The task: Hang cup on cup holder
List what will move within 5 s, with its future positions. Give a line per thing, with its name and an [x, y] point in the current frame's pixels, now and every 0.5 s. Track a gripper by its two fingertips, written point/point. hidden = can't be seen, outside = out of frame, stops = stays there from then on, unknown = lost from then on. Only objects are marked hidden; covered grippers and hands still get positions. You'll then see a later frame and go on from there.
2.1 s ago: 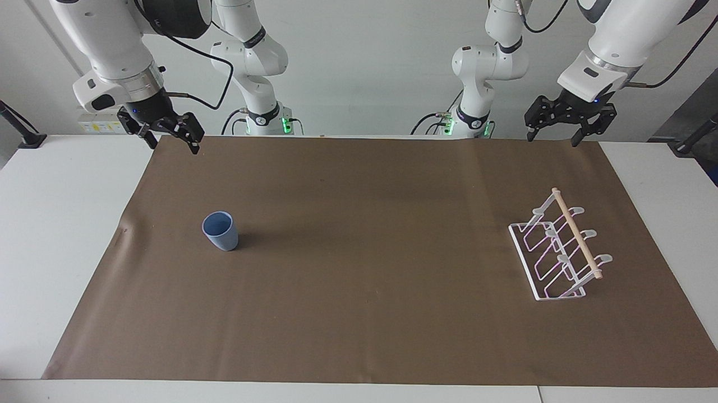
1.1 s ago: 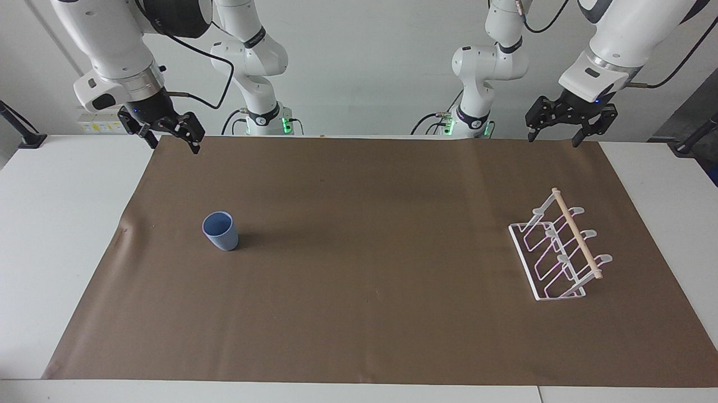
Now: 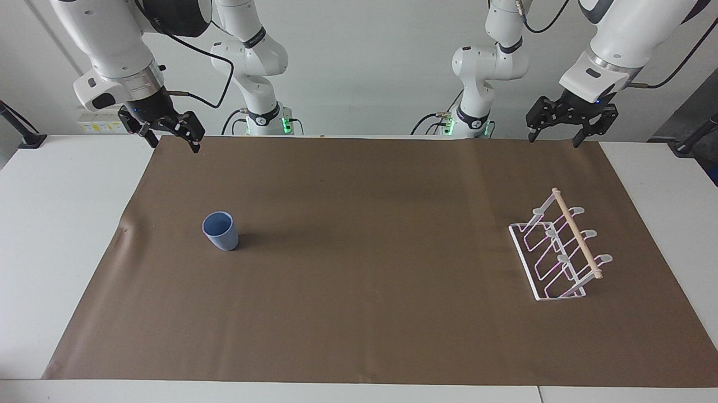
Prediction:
robot's right gripper: [156, 145]/[195, 150] [156, 145]/[196, 148] [158, 145]/[197, 148] [158, 145]/[197, 148] [158, 145]/[197, 148] [156, 149]/[196, 152] [162, 176]/[199, 177] [177, 210]/[212, 208] [185, 227]/[218, 224] [188, 230]/[219, 228] [199, 232]/[211, 231]

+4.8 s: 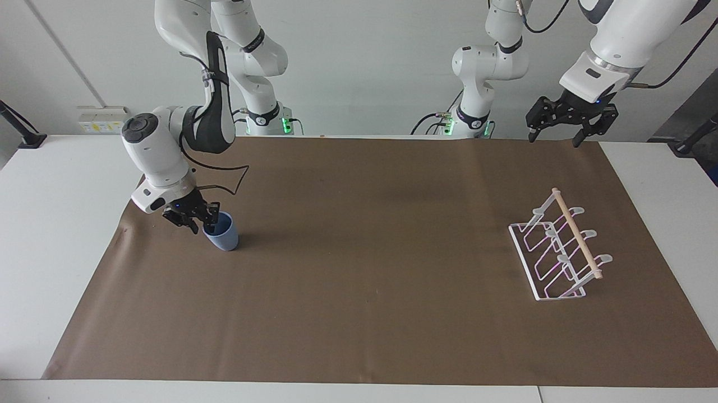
blue cup: [221, 231] [220, 231] [218, 231] [230, 220] [256, 203] [274, 188] [309, 169] [324, 158] [344, 157] [360, 159] [364, 160]
robot's left gripper: [534, 139]/[575, 143] [534, 139]/[575, 143] [534, 139]/[575, 143] [534, 139]/[575, 143] [534, 139]/[575, 143] [534, 139]/[575, 143] [518, 141]/[557, 143] [464, 140]/[490, 134] [435, 136]/[441, 121] [412, 148]/[408, 123] [398, 177]/[391, 145]
robot's right gripper: [196, 232]/[213, 230] [203, 232]/[207, 231] [202, 230]/[204, 230] [210, 218]/[211, 218] [240, 205]/[241, 204] [267, 184]/[268, 183] [296, 173]/[296, 172] [318, 164]/[318, 163] [335, 165]/[335, 164] [349, 167]/[349, 166] [354, 167]/[354, 166]

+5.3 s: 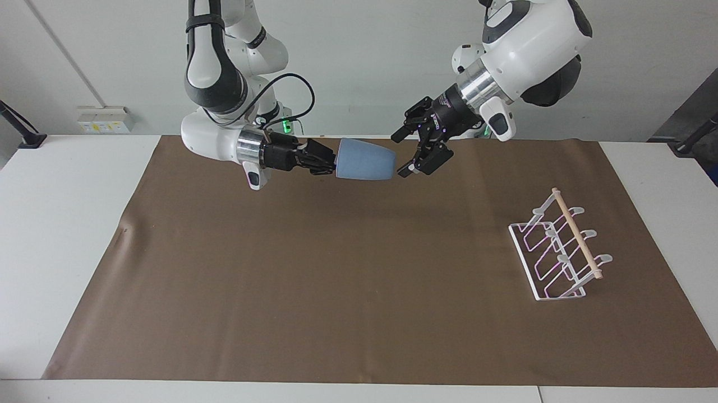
blue cup: [365, 160] [365, 160] [365, 160] [365, 160] [365, 160] [366, 161] [373, 165] [383, 171] [418, 193] [463, 210] [519, 224]
robot's left gripper: [391, 178]/[385, 144] [370, 174]/[366, 142] [372, 179]/[368, 147] [372, 178]/[367, 148] [371, 178]/[367, 151] [373, 178]/[368, 152] [377, 178]/[372, 152] [397, 190]/[390, 164] [428, 206]/[422, 183] [478, 223]/[473, 202] [534, 235]/[528, 214]
robot's right gripper: [354, 167]/[354, 166] [354, 167]/[354, 166] [354, 166]/[354, 166] [354, 166]/[354, 165] [353, 166]/[353, 165] [353, 168]/[353, 165] [351, 171]/[351, 164] [337, 179]/[339, 164] [299, 192]/[313, 179] [252, 199]/[279, 193] [215, 200]/[250, 198]

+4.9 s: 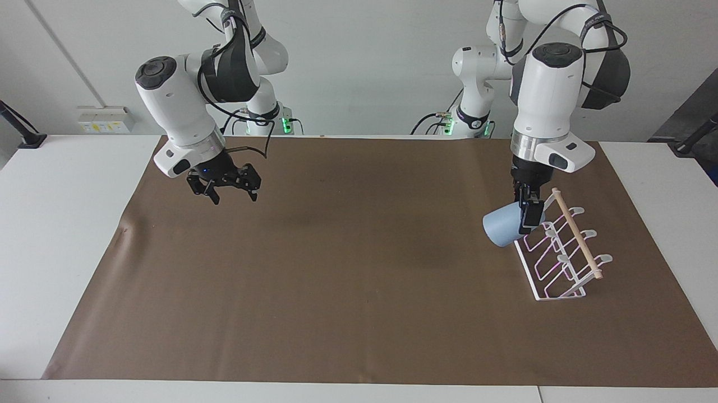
blue cup: [510, 222] [566, 238] [577, 250] [573, 255] [566, 255] [563, 257] [555, 264] [551, 266] stops
robot's left gripper: [526, 233]/[521, 211] [577, 245]/[572, 224] [593, 259]/[591, 237] [583, 265]/[584, 244] [575, 266]/[577, 245] [573, 265]/[576, 245] [570, 265]/[573, 243] [560, 259]/[565, 234] [540, 230]/[547, 206] [520, 196]/[536, 174] [512, 171]/[544, 159]
robot's right gripper: [219, 201]/[253, 198] [175, 173]/[214, 174] [153, 152]/[190, 155] [149, 153]/[186, 157] [164, 155]/[203, 158] [164, 157]/[204, 159] [162, 157]/[200, 160] stops

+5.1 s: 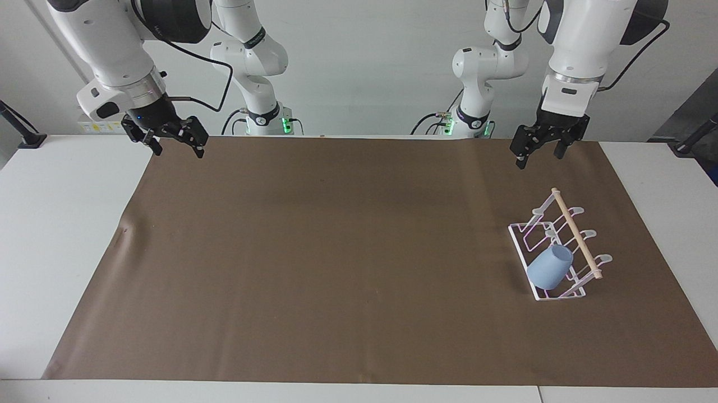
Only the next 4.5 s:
robot's left gripper: [519, 167]/[554, 157] [550, 155]/[589, 153] [547, 139]/[587, 143] [545, 140]/[585, 144] [543, 146]/[583, 151] [542, 146]/[582, 151] [540, 146]/[581, 150] [542, 134]/[585, 137] [538, 136]/[579, 140] [537, 135]/[577, 139]

